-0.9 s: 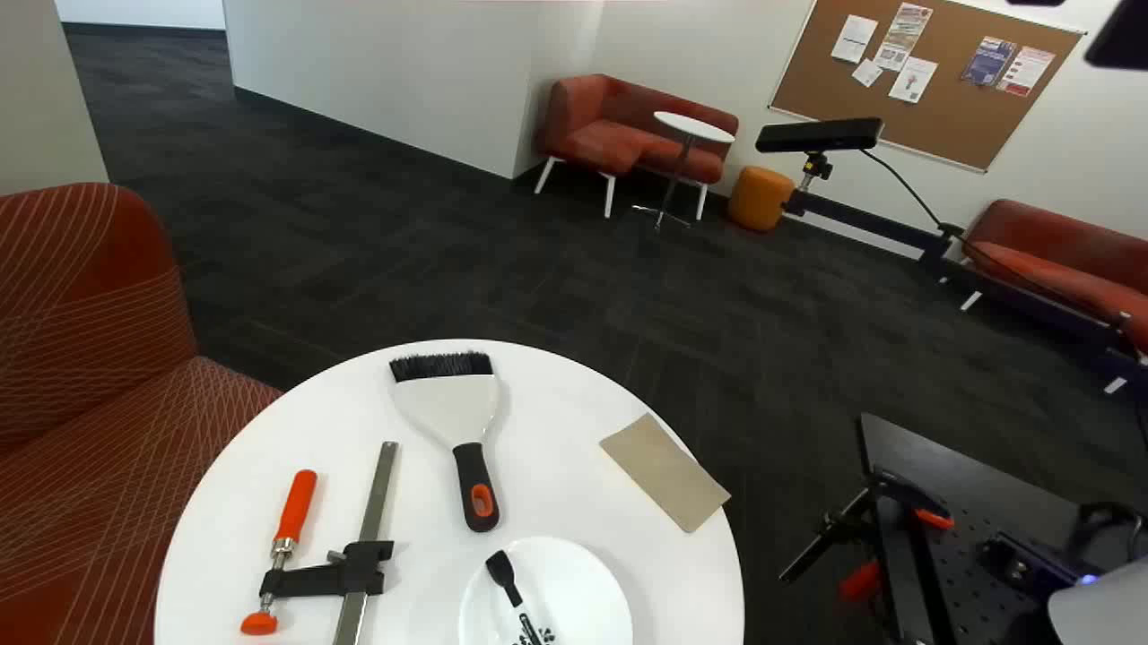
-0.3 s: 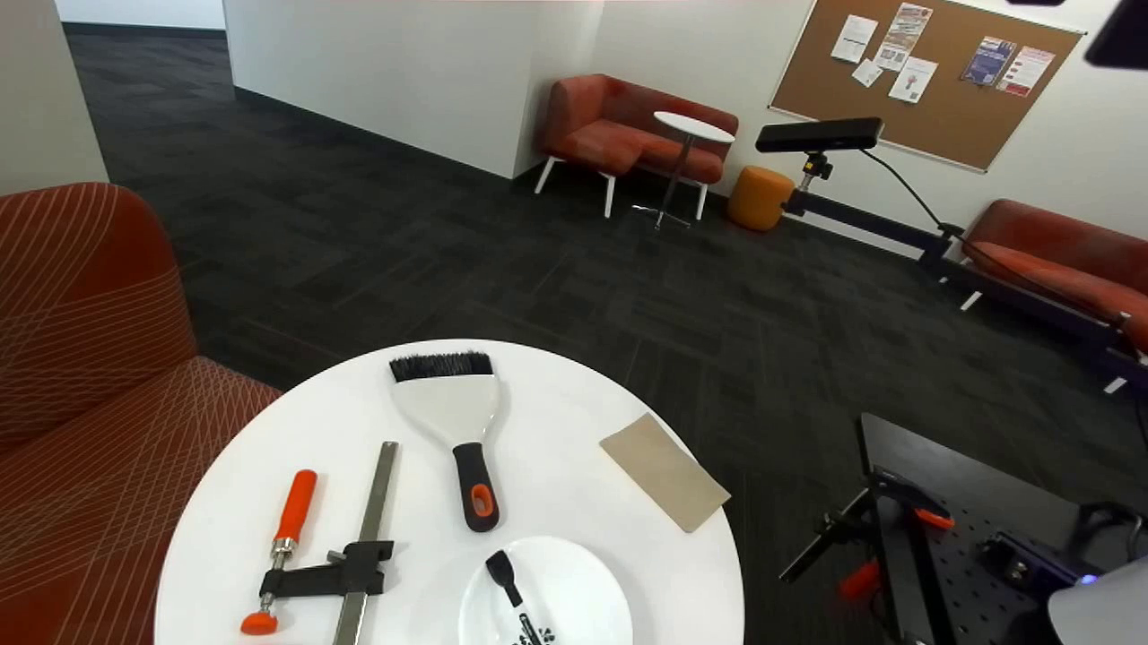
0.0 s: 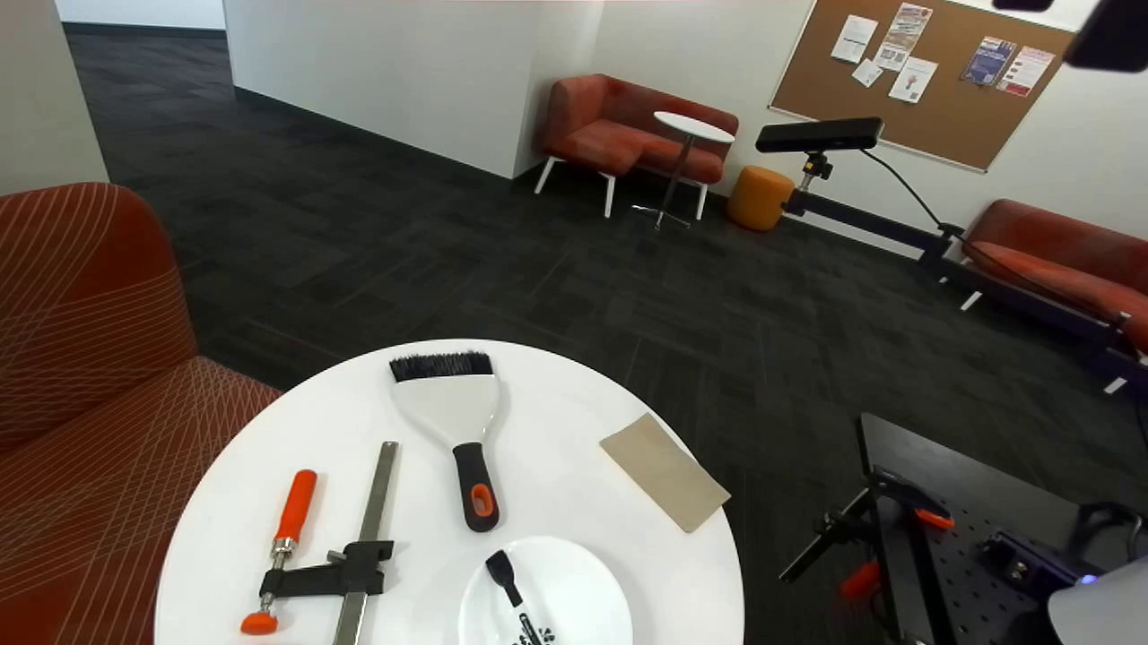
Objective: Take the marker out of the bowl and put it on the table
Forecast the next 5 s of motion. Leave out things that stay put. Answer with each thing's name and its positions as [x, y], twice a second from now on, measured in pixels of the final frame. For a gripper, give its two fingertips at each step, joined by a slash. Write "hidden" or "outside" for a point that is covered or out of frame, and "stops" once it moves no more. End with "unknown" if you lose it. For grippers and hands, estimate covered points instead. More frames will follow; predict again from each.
gripper: [1007, 10]/[1088, 60] [827, 153]/[813, 186] [711, 314]/[657, 362] [680, 411]/[616, 473] [682, 427]/[616, 494] [670, 447]/[607, 516] [622, 476]/[559, 548] [586, 525]/[521, 608] [560, 548]/[494, 628] [541, 570]/[478, 637] [514, 589]/[491, 612]

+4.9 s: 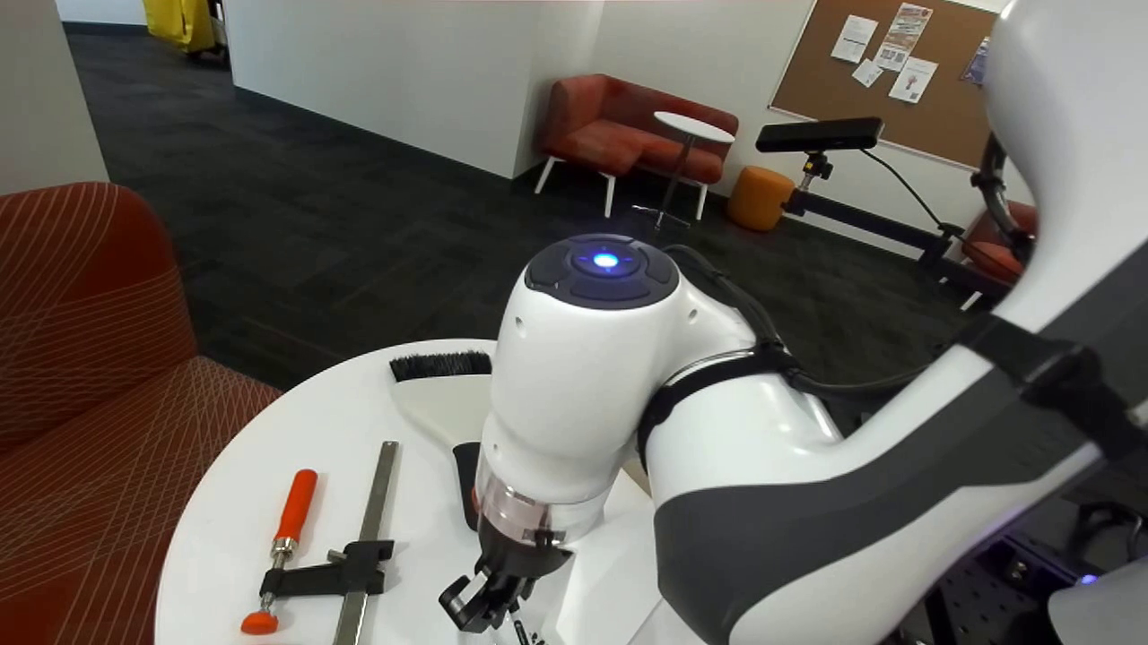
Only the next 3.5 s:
black and white marker: [517, 618] [528, 604] [561, 527] [560, 502] [559, 477] [557, 455] [549, 474] [540, 493]
gripper: [518, 588]/[489, 616] [519, 573]/[504, 586] [548, 483]/[533, 494] [575, 354]/[559, 360] [562, 365]/[548, 372] [549, 426]/[537, 433] [556, 445]/[536, 458] [556, 422]/[501, 455]

